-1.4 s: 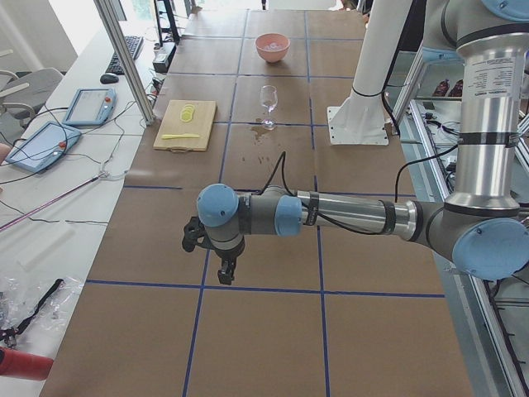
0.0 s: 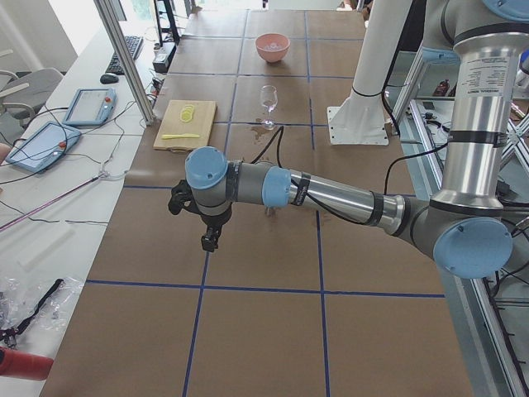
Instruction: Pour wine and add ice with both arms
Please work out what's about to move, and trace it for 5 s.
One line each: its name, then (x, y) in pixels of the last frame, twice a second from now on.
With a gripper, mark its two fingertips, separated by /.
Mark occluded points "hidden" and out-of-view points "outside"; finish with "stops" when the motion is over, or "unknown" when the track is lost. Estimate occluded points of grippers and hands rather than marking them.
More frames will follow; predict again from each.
robot's left gripper: (214, 240)/(226, 212) (210, 210)/(224, 186) (229, 214)/(242, 194) (265, 217)/(277, 197) (281, 216)/(292, 196) (284, 213)/(290, 192) (280, 210)/(286, 190) (274, 211)/(279, 192) (267, 209)/(271, 191) (264, 211)/(267, 195) (263, 210)/(266, 197)
robot's right gripper: (265, 13)/(266, 8) (263, 19)/(263, 14) (264, 22)/(263, 18) stops

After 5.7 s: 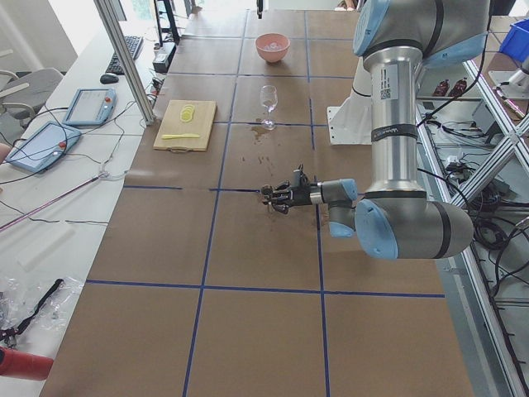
steel jigger: (267, 198) (267, 174) (266, 149) (267, 131) (267, 118) (268, 109) (267, 101) (267, 95) (268, 93) stops
robot's left gripper: (263, 202)/(264, 197) (267, 175)/(268, 169) (263, 149)/(265, 144) (262, 128)/(264, 124) (264, 117)/(266, 114) (263, 108)/(266, 106) (263, 102)/(266, 101) (263, 100)/(266, 100) (266, 102)/(269, 103) (265, 99)/(269, 101) (262, 98)/(266, 100)

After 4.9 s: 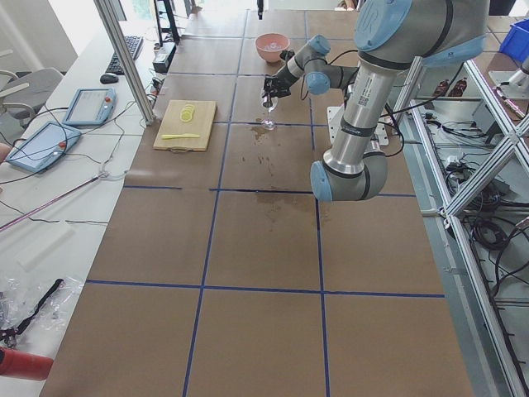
steel jigger: (269, 89) (268, 89) (266, 90) (265, 93) (262, 115) (259, 145) (257, 170) (262, 182) (266, 194) (270, 203) (271, 203)
robot's left gripper: (263, 98)/(267, 100) (262, 96)/(266, 99) (261, 95)/(265, 97) (259, 99)/(263, 101) (257, 116)/(260, 116) (254, 143)/(256, 141) (254, 180)/(256, 177) (260, 200)/(261, 196) (264, 204)/(265, 199) (267, 208)/(267, 204) (268, 208)/(268, 203)

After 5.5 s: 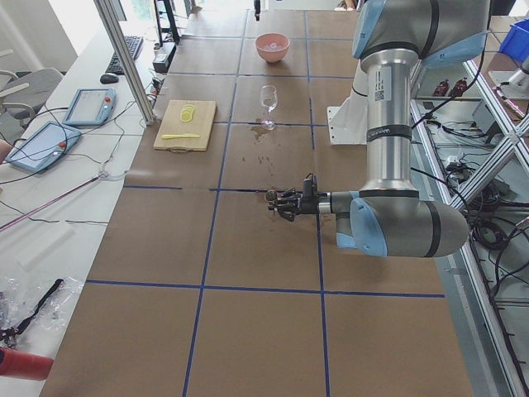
robot's left gripper: (268, 208)/(269, 203) (269, 209)/(270, 203) (270, 210)/(272, 202) (274, 219)/(277, 200) (278, 222)/(283, 205) (285, 232)/(295, 215) (290, 252)/(306, 237) (279, 264)/(297, 249) (268, 279)/(285, 260) (264, 280)/(280, 260) (263, 279)/(279, 259)
robot's right gripper: (258, 25)/(257, 21) (258, 24)/(257, 21) (259, 24)/(257, 21) (259, 23)/(258, 21) (259, 23)/(258, 20) (258, 23)/(257, 20) (258, 26)/(259, 23) (261, 39)/(262, 34) (266, 47)/(268, 41) (270, 50)/(274, 44) (274, 51)/(278, 46)

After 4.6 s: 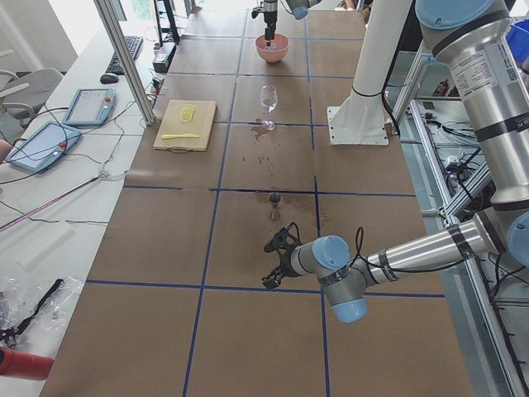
clear ice cube: (270, 45) (270, 45) (270, 44) (263, 41) (256, 42) (259, 59) (263, 74) (268, 81) (268, 89) (268, 96) (269, 103)
robot's left gripper: (264, 279)/(280, 260) (263, 278)/(279, 259) (263, 278)/(279, 259) (262, 274)/(277, 253) (245, 269)/(256, 245) (229, 265)/(242, 242) (204, 271)/(221, 249) (203, 275)/(220, 252) (203, 275)/(220, 252) (202, 273)/(220, 250) (204, 263)/(220, 239)
robot's right gripper: (271, 51)/(276, 45) (274, 51)/(277, 47) (273, 49)/(274, 47) (264, 41)/(265, 40) (254, 46)/(256, 46) (254, 63)/(257, 63) (263, 76)/(265, 76) (266, 82)/(269, 82) (266, 84)/(270, 83) (259, 71)/(268, 69) (253, 53)/(261, 49)

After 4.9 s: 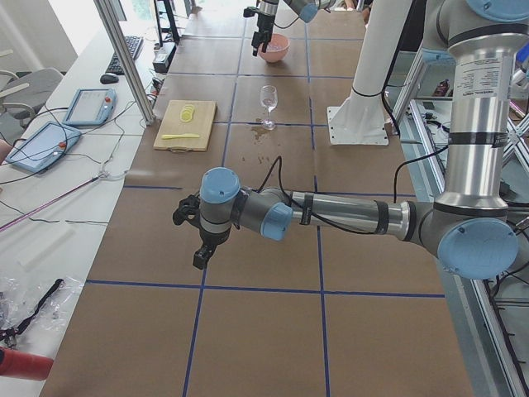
robot's left gripper: (204, 264)/(220, 241) (203, 260)/(219, 236) (206, 262)/(221, 238) (215, 267)/(230, 243) (223, 272)/(236, 247) (232, 274)/(241, 246) (241, 273)/(249, 244) (242, 271)/(251, 242) (236, 269)/(245, 241) (231, 264)/(241, 237) (232, 267)/(242, 240)
robot's right gripper: (254, 56)/(262, 53) (251, 40)/(255, 34) (254, 25)/(255, 18) (259, 13)/(258, 8) (259, 10)/(257, 5) (257, 12)/(255, 5) (257, 12)/(254, 6) (256, 13)/(254, 7) (257, 17)/(254, 11) stops

